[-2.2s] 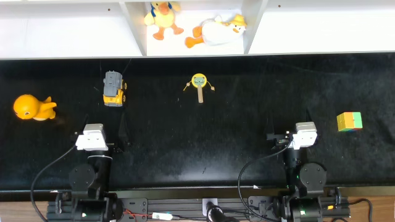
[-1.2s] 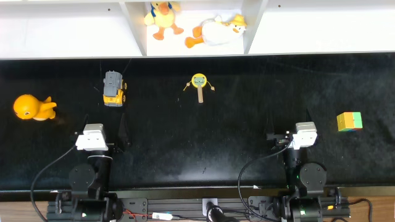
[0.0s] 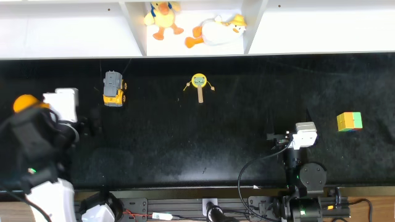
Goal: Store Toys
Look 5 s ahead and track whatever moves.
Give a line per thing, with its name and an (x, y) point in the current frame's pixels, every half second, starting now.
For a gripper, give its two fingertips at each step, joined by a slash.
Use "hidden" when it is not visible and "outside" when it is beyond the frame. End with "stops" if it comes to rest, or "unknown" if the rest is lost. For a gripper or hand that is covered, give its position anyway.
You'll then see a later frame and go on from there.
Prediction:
orange dinosaur toy: (35, 108) (35, 108) (35, 108) (34, 108) (34, 107) (44, 68) (40, 55) (35, 43) (35, 41) (35, 39) (35, 38)
robot's left gripper: (70, 108)/(103, 107) (23, 119)/(57, 114) (8, 121)/(40, 113) (23, 109)/(38, 108) (27, 108)/(30, 107) (38, 70)/(42, 69) (20, 48)/(25, 46) (27, 44)/(31, 43) (29, 42)/(33, 41) (29, 40)/(33, 38) (21, 41)/(41, 32)

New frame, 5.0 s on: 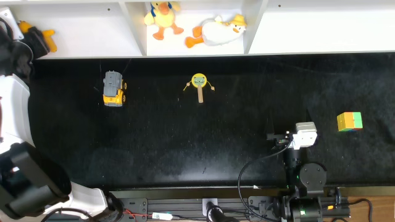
grey and yellow toy truck: (114, 89) (114, 89) (114, 89) (114, 89) (114, 89) (114, 88) (110, 80) (109, 58) (112, 36) stops
robot's left gripper: (21, 41)/(41, 32) (22, 47)/(51, 35) (53, 90)/(84, 80) (97, 94)/(126, 91) (102, 95)/(123, 93) (106, 93)/(118, 92) (98, 85)/(112, 84) (100, 68)/(114, 67) (103, 38)/(118, 38) (87, 67)/(118, 64) (91, 110)/(124, 111)

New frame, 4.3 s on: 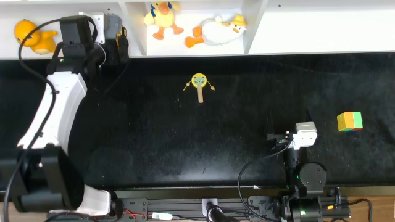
robot's left gripper: (96, 45)/(126, 43) (78, 104)/(113, 101) (96, 113)/(129, 115) stops
robot's right gripper: (271, 112)/(306, 109) (271, 112)/(306, 109) (271, 112)/(306, 109) (271, 112)/(306, 109) (271, 112)/(306, 109) (272, 112)/(307, 109) (256, 107)/(289, 106) (198, 95)/(227, 93) (194, 93)/(220, 93) (197, 91)/(217, 92) (202, 93)/(207, 93)

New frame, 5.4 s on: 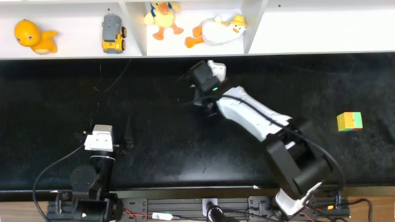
yellow rattle drum: hidden (265, 86) (270, 60) (275, 35) (272, 31) stops
robot's right gripper: (210, 95)/(213, 95) (268, 99)/(271, 100) (295, 76)/(298, 76) (278, 43)/(282, 42) (266, 39)/(282, 38) (267, 78)/(299, 76) (282, 107)/(320, 106) (298, 118)/(335, 117) (331, 128)/(365, 125) (341, 130)/(373, 131) (338, 119)/(366, 122)

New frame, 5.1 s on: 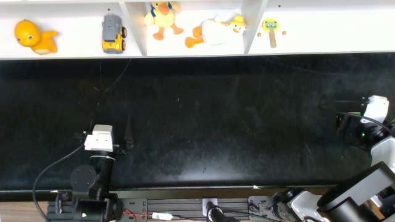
multicoloured puzzle cube: (349, 121) (351, 121) (351, 107) (360, 71) (353, 42) (342, 32) stops
robot's right gripper: (339, 119)/(365, 122) (345, 122)/(359, 124) (344, 108)/(359, 111) (356, 72)/(372, 76) (345, 43)/(360, 46) (333, 31)/(364, 36) (328, 69)/(359, 75) (284, 106)/(317, 106) (279, 115)/(312, 116) (284, 110)/(320, 111) (284, 110)/(320, 111)

